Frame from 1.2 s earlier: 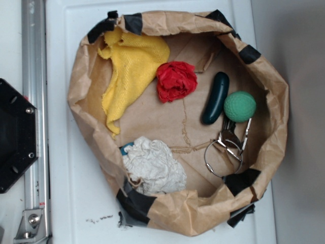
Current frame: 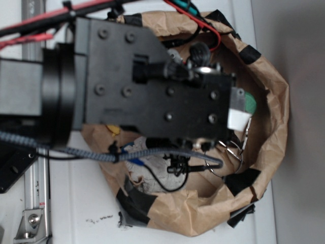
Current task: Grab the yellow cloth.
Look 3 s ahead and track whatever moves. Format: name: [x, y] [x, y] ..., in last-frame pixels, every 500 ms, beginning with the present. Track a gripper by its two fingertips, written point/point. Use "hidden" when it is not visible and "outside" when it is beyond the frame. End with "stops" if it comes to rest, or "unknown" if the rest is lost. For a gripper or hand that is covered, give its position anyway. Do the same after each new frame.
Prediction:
yellow cloth: [130, 70] [130, 70] [130, 70] [129, 70] [128, 69] [125, 74] [124, 85]
black robot gripper: [179, 81]/[176, 136] [164, 66]/[160, 118] [148, 51]/[144, 99] [139, 51]/[136, 84] [133, 62]/[132, 72] [130, 64]/[129, 73] [131, 66]/[129, 77]

